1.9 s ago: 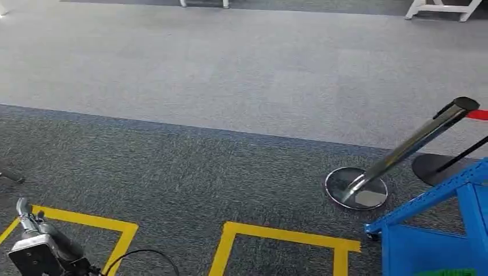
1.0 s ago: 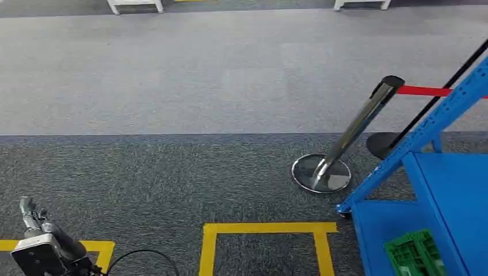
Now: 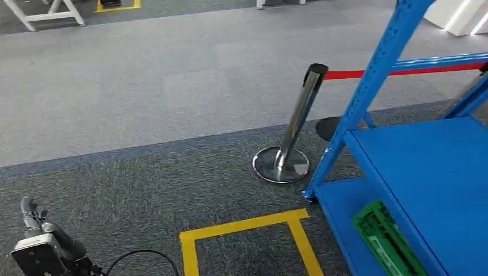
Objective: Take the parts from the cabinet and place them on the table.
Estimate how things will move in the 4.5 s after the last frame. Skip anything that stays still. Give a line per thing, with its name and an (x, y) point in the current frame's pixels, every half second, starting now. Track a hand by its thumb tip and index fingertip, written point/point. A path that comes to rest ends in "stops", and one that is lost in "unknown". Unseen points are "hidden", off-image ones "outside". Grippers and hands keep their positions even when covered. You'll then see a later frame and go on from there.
left robot hand: (45, 211)/(30, 197) (45, 210)/(29, 196) (50, 209)/(34, 195) (54, 208)/(38, 194) (57, 207)/(42, 193) (58, 206)/(44, 193) (58, 206)/(44, 192) (59, 206)/(45, 192) (60, 206)/(47, 192) (63, 205)/(49, 192)

